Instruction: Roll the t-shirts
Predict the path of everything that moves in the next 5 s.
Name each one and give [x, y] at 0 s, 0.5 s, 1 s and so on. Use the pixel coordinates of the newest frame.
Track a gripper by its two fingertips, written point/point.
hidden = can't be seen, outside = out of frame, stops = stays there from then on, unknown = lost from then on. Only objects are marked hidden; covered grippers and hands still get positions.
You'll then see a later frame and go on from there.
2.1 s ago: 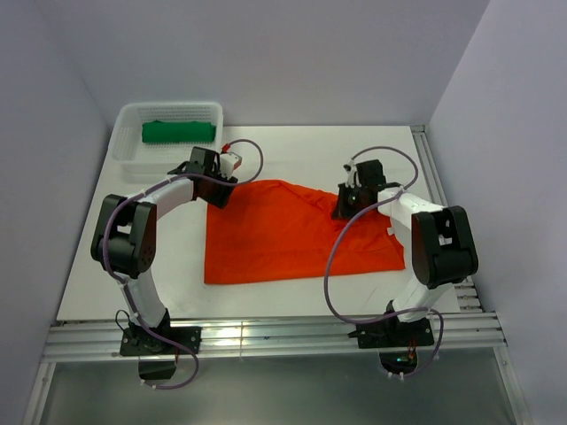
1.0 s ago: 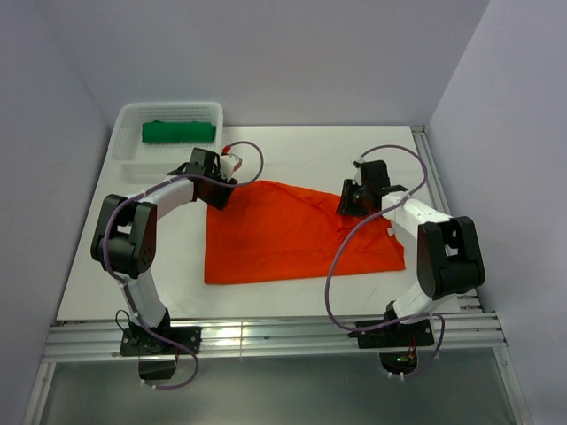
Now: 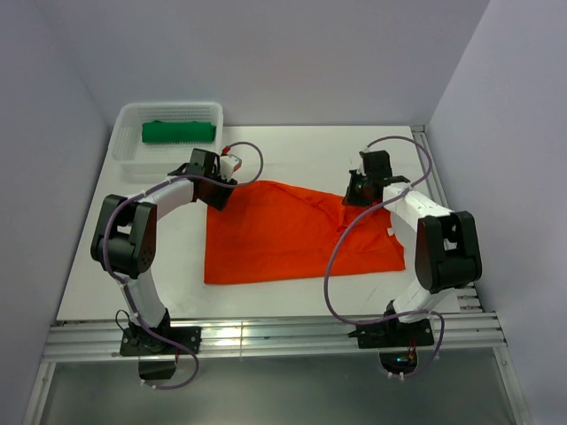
orange t-shirt: [295, 236] [300, 232] [309, 230] [312, 231] [315, 230] [315, 229] [316, 229] [316, 229] [316, 228] [317, 226] [318, 223]
robot's left gripper: [213, 196]/[226, 205] [206, 193]/[220, 201] [205, 180]/[221, 187] [235, 170]/[249, 179] [233, 164]/[245, 171] [233, 168]/[244, 175] [234, 170]/[243, 177] [235, 169]/[245, 177] [243, 174]/[244, 176] [240, 180]/[240, 180] [237, 173]/[237, 173]
robot's right gripper: [345, 202]/[345, 202] [375, 186]/[375, 186] [386, 178]/[386, 178] [390, 180]/[390, 180] [394, 181]/[394, 181] [394, 181]/[394, 181] [394, 181]/[394, 181] [393, 179]/[393, 179] [391, 177]/[391, 177] [392, 162]/[392, 162] [389, 160]/[389, 160]

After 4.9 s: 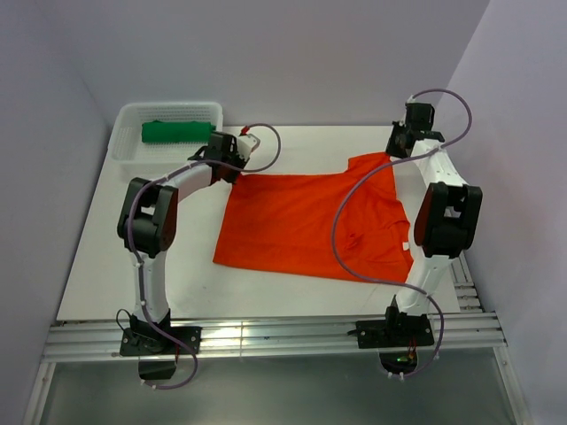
orange t-shirt: [318, 223] [317, 222] [316, 224] [315, 226] [315, 230] [314, 234] [313, 237] stops
robot's left gripper: [237, 174]/[237, 174] [235, 173]/[235, 173] [233, 172]/[233, 172] [232, 174]/[232, 174] [231, 177]/[231, 177] [229, 183]/[229, 183] [230, 191]/[230, 191] [229, 198]/[229, 198] [229, 199]/[229, 199] [229, 202]/[229, 202] [228, 204]/[228, 204]
robot's right gripper: [390, 153]/[390, 153] [394, 163]/[394, 163] [397, 165]/[397, 165] [398, 170]/[398, 170] [398, 188]/[398, 188] [396, 196]/[396, 196] [393, 205]/[393, 205] [391, 215]/[391, 215] [391, 217]/[391, 217] [391, 218]/[391, 218] [392, 222]/[392, 222]

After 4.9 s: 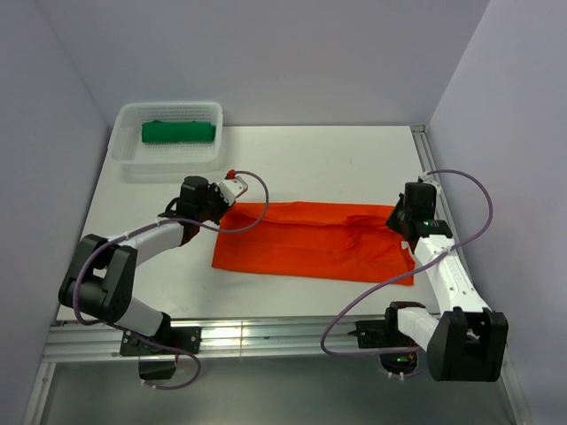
robot's left gripper: [228, 204]/[228, 204] [227, 204]/[227, 204] [227, 207]/[227, 207] [220, 210]/[227, 218] [228, 197]/[234, 204] [233, 197]/[239, 205] [235, 200]/[240, 207] [238, 201]/[244, 208] [238, 209]/[243, 217] [234, 208]/[240, 215] [232, 208]/[238, 214]
robot's right gripper: [392, 221]/[392, 221] [395, 222]/[395, 222] [396, 225]/[396, 225] [397, 222]/[402, 226] [371, 222]/[375, 224] [348, 237]/[348, 237] [346, 246]/[346, 246] [360, 243]/[360, 243] [362, 243]/[362, 243] [362, 254]/[362, 254] [362, 261]/[362, 261]

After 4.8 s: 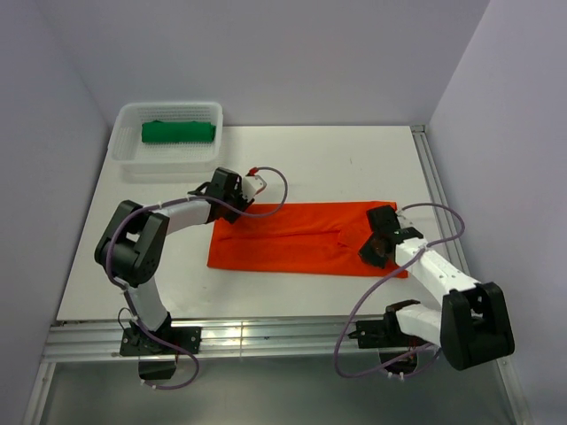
orange t-shirt: [307, 239] [304, 232] [302, 217] [304, 210] [310, 218] [307, 227] stops
robot's left gripper: [233, 208]/[239, 214] [231, 208]/[237, 214] [227, 216]/[233, 222] [246, 234]/[251, 241] [272, 258]/[276, 266] [277, 265]/[281, 279] [258, 197]/[269, 209] [263, 185]/[274, 194] [259, 168]/[273, 175] [263, 167]/[275, 172] [266, 162]/[278, 166]
robot's right gripper: [364, 260]/[364, 260] [360, 249]/[360, 249] [357, 204]/[357, 204] [350, 171]/[350, 171] [343, 164]/[343, 164] [331, 161]/[331, 161] [352, 139]/[354, 140] [346, 202]/[352, 204] [342, 175]/[348, 178] [344, 170]/[348, 173] [345, 174]/[345, 174]

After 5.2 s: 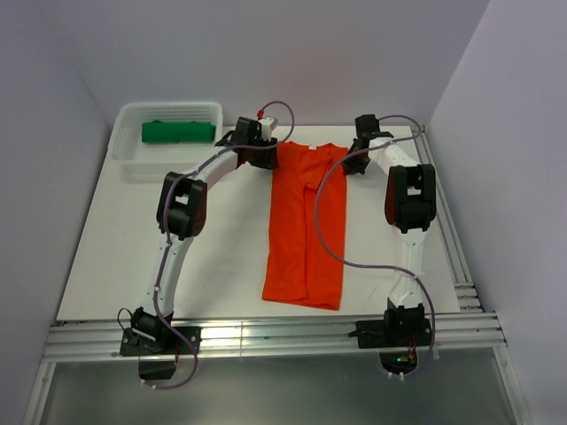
orange t-shirt: [307, 226] [303, 223] [297, 217] [293, 213] stops
robot's left gripper: [270, 164]/[278, 166] [271, 165]/[272, 165] [259, 158]/[260, 158] [241, 152]/[255, 156] [234, 210]/[245, 226] [246, 254]/[251, 275] [254, 259]/[258, 281] [257, 264]/[259, 286] [257, 267]/[257, 289] [259, 269]/[257, 291] [258, 273]/[256, 295]
robot's right gripper: [344, 173]/[344, 173] [336, 172]/[336, 172] [324, 161]/[324, 161] [328, 153]/[336, 157] [331, 240]/[337, 241] [322, 281]/[332, 283] [321, 289]/[334, 292] [321, 285]/[331, 289] [325, 287]/[336, 292] stops

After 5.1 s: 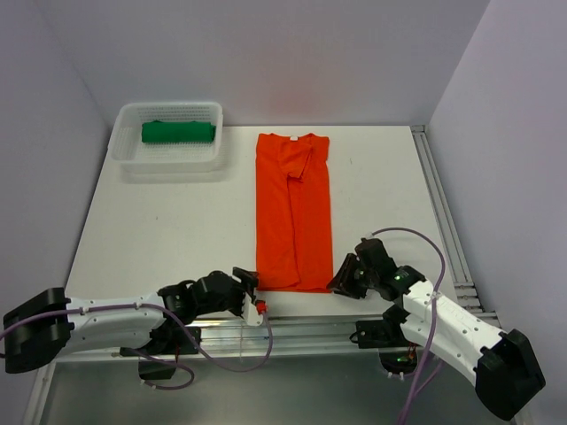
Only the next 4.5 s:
robot's left gripper: [259, 273]/[256, 295] [264, 279]/[260, 297] [266, 280]/[262, 296] [260, 279]/[257, 291] [261, 276]/[258, 285] [265, 294]/[265, 294] [266, 298]/[266, 298] [266, 288]/[266, 288] [264, 274]/[264, 274] [263, 264]/[263, 264]
robot's right gripper: [327, 286]/[334, 290] [327, 287]/[331, 290] [330, 289]/[330, 289] [330, 288]/[330, 288] [329, 288]/[329, 288] [328, 285]/[328, 285] [328, 276]/[328, 276] [332, 268]/[332, 268] [334, 259]/[334, 259] [333, 250]/[333, 250]

